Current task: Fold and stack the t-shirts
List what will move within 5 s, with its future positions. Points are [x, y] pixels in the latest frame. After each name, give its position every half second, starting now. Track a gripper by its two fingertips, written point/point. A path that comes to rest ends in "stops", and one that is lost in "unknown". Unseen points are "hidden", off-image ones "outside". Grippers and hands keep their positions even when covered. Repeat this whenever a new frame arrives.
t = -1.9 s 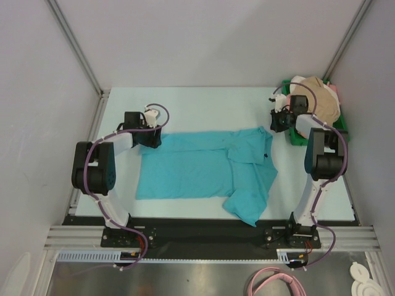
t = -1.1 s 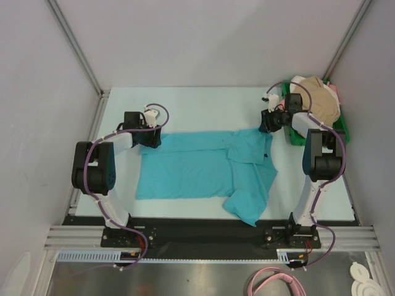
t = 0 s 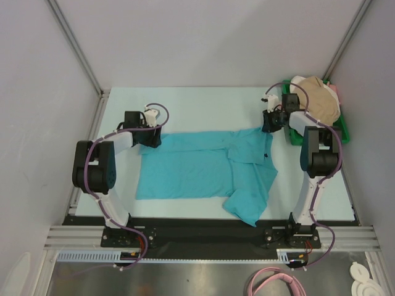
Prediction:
turquoise t-shirt: [212, 168] [213, 168] [213, 168] [213, 168] [213, 167] [214, 166] [214, 166] [213, 165] [212, 156] [211, 152] [211, 150]
robot's left gripper: [151, 139]/[161, 143] [151, 138]/[160, 142] [150, 139]/[159, 142] [148, 139]/[158, 142] [149, 130]/[158, 132] [149, 127]/[158, 130] [144, 133]/[153, 135] [146, 131]/[146, 131] [147, 121]/[147, 121] [137, 124]/[149, 126] [138, 133]/[150, 137]
robot's right gripper: [263, 130]/[265, 130] [268, 129]/[272, 128] [267, 125]/[273, 122] [255, 142]/[259, 139] [254, 134]/[258, 131] [253, 131]/[258, 129] [253, 132]/[258, 129] [254, 131]/[258, 129] [253, 123]/[257, 121] [253, 123]/[258, 120] [255, 143]/[260, 137]

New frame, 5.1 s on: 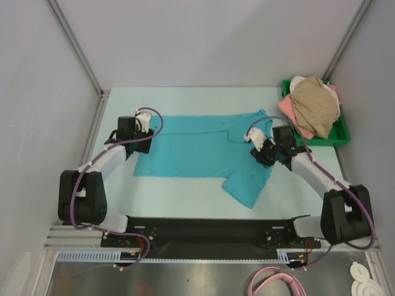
robot's left gripper: [138, 142]/[149, 146] [134, 148]/[146, 152] [133, 151]/[145, 154] [132, 152]/[144, 155] [131, 153]/[144, 155] [125, 163]/[137, 164] [130, 170]/[139, 171] [132, 173]/[139, 174] [137, 172]/[137, 172] [134, 169]/[134, 169] [133, 157]/[133, 157]
robot's right gripper: [257, 160]/[261, 154] [255, 190]/[256, 181] [253, 206]/[251, 197] [252, 209]/[250, 200] [251, 205]/[250, 201] [251, 198]/[251, 198] [253, 196]/[253, 196] [253, 195]/[253, 195] [254, 194]/[254, 194] [259, 179]/[259, 179] [258, 154]/[258, 154]

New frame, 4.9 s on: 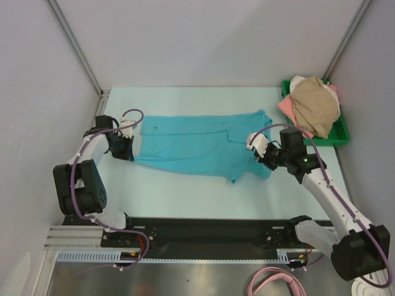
turquoise t-shirt: [209, 144] [209, 138] [210, 134] [210, 134] [210, 134] [210, 134] [208, 141] stops
robot's left gripper: [133, 159]/[133, 159] [137, 146]/[137, 146] [138, 127]/[138, 127] [135, 129]/[148, 132] [144, 137]/[155, 141] [144, 143]/[151, 146] [145, 158]/[145, 158] [133, 169]/[144, 177] [136, 175]/[144, 184] stops
robot's right gripper: [258, 158]/[258, 158] [258, 129]/[258, 129] [255, 112]/[255, 112] [250, 114]/[257, 108] [242, 129]/[248, 124] [246, 139]/[252, 134] [251, 141]/[258, 136] [250, 136]/[257, 132] [252, 132]/[260, 128] [254, 131]/[254, 131] [253, 122]/[253, 122]

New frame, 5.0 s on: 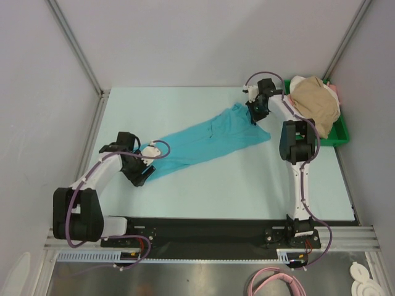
turquoise t-shirt: [205, 142] [208, 140] [208, 139] [209, 138] [209, 141] [210, 150] [215, 154] stops
robot's left gripper: [135, 174]/[143, 184] [145, 176]/[151, 187] [146, 179]/[148, 183] [153, 183]/[153, 183] [168, 194]/[168, 194] [195, 212]/[195, 212] [214, 216]/[214, 216] [229, 200]/[224, 218] [203, 129]/[212, 138] [199, 106]/[207, 107] [203, 116]/[209, 115]
robot's right gripper: [253, 122]/[253, 122] [252, 119]/[252, 119] [252, 119]/[252, 119] [249, 115]/[249, 115] [243, 108]/[243, 108] [237, 105]/[237, 105] [234, 103]/[234, 103] [238, 101]/[247, 98] [246, 118]/[257, 114] [245, 142]/[254, 138] [245, 143]/[254, 139]

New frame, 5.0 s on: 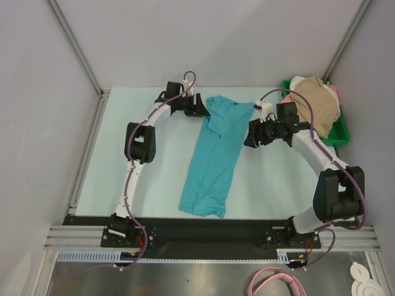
turquoise t-shirt: [217, 155] [217, 155] [209, 149] [208, 148] [207, 147] [207, 146] [207, 146] [207, 146] [207, 146] [207, 145] [207, 137]
robot's left gripper: [204, 116]/[210, 115] [211, 118]/[212, 117] [195, 112]/[195, 112] [185, 118]/[190, 116] [172, 160]/[178, 158] [178, 182]/[182, 180] [179, 189]/[183, 188] [182, 192]/[185, 192] [184, 194]/[185, 194] [182, 193]/[182, 193] [182, 167]/[182, 167]
robot's right gripper: [245, 143]/[254, 139] [245, 146]/[254, 141] [245, 145]/[254, 140] [244, 146]/[253, 141] [237, 169]/[245, 170] [226, 189]/[232, 190] [215, 190]/[222, 192] [220, 192]/[226, 193] [220, 195]/[224, 194] [225, 197]/[225, 197] [232, 179]/[232, 179]

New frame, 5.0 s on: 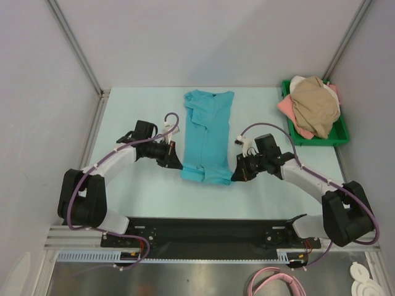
turquoise t-shirt: [207, 137] [207, 130] [207, 124] [207, 121] [207, 121] [207, 121] [207, 121] [207, 121] [207, 121] [207, 122] [210, 130]
robot's left gripper: [182, 167]/[182, 167] [186, 149]/[186, 149] [191, 127]/[191, 127] [186, 118]/[191, 119] [184, 134]/[189, 135] [185, 151]/[190, 151] [185, 150]/[189, 149] [182, 149]/[187, 148] [186, 149]/[187, 149] [188, 150]/[188, 150] [185, 148]/[185, 148]
robot's right gripper: [232, 179]/[232, 179] [229, 154]/[229, 154] [230, 134]/[230, 134] [225, 127]/[230, 125] [228, 143]/[234, 141] [224, 155]/[230, 154] [223, 152]/[228, 151] [223, 151]/[229, 150] [225, 151]/[227, 150] [227, 151]/[227, 151] [233, 147]/[233, 147]

